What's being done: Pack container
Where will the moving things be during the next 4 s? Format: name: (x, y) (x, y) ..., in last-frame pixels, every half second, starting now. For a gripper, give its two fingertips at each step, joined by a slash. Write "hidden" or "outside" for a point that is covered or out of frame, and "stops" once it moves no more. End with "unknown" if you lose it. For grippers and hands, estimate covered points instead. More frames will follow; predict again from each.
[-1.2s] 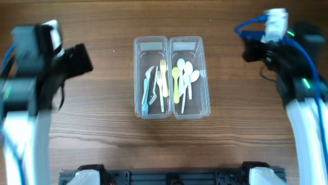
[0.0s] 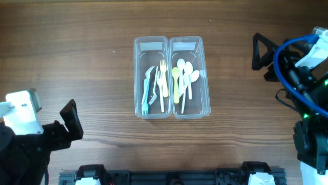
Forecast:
robot's left gripper: (32, 110)/(73, 102) (32, 110)/(73, 102) (32, 110)/(74, 102) (33, 109)/(74, 102) (33, 109)/(74, 102) (52, 88)/(88, 84) (87, 103)/(114, 104) (90, 105)/(116, 106) (90, 105)/(116, 106)
robot's right gripper: (256, 35)/(284, 39) (262, 38)/(304, 28) (239, 95)/(273, 85) (227, 104)/(254, 96) stops

